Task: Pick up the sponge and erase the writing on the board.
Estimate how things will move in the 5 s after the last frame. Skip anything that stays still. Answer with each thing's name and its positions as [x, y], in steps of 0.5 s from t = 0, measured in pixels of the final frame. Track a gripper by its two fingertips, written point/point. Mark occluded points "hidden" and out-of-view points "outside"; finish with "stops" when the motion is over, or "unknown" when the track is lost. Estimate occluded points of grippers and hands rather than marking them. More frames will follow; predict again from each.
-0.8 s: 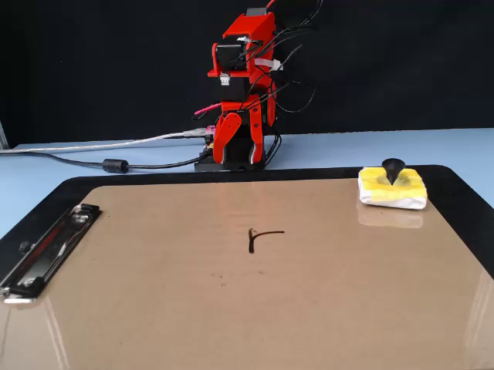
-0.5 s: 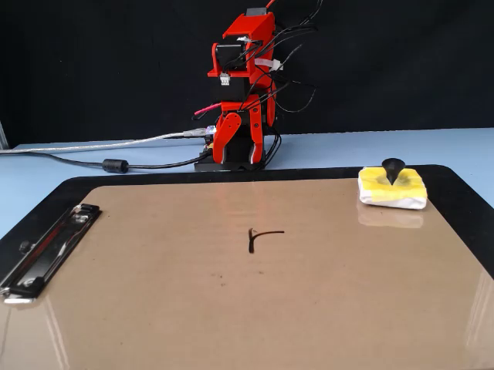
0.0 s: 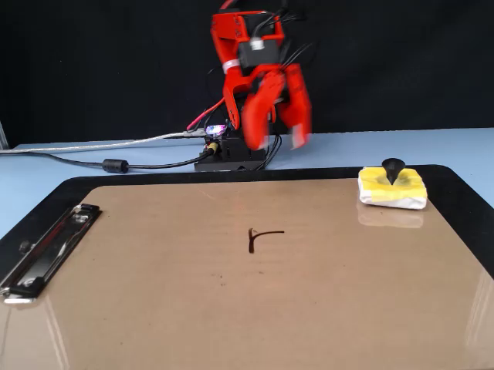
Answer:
yellow and white sponge with black knob: [392, 187] [392, 187] [392, 187] [392, 187] [392, 185] [372, 161] [306, 193] [240, 225] [262, 232] [271, 215] [273, 216]
red robot gripper: [258, 149]/[297, 146] [347, 138]/[374, 126] [374, 166]/[396, 152] [390, 187]/[410, 171] [401, 187]/[410, 178] [374, 166]/[391, 154] [298, 198]/[317, 192] [223, 230]/[243, 229] [248, 235]/[269, 234] [261, 219]/[279, 218] [266, 222]/[282, 220]

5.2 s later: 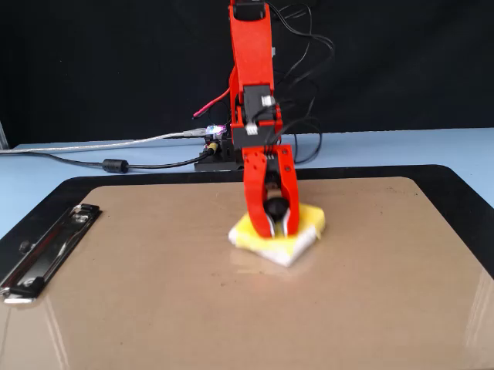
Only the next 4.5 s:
yellow and white sponge with black knob: [277, 231] [260, 212] [269, 213] [277, 215] [300, 210] [344, 196] [388, 181] [398, 184] stops
red robot gripper: [270, 237]/[287, 235] [249, 217]/[266, 215] [261, 218]/[277, 216] [272, 220]/[288, 217] [300, 215]/[315, 211] [353, 200]/[366, 194] [406, 186]/[417, 177] [421, 154]/[438, 140] [222, 152]/[260, 153] [228, 165]/[259, 166]

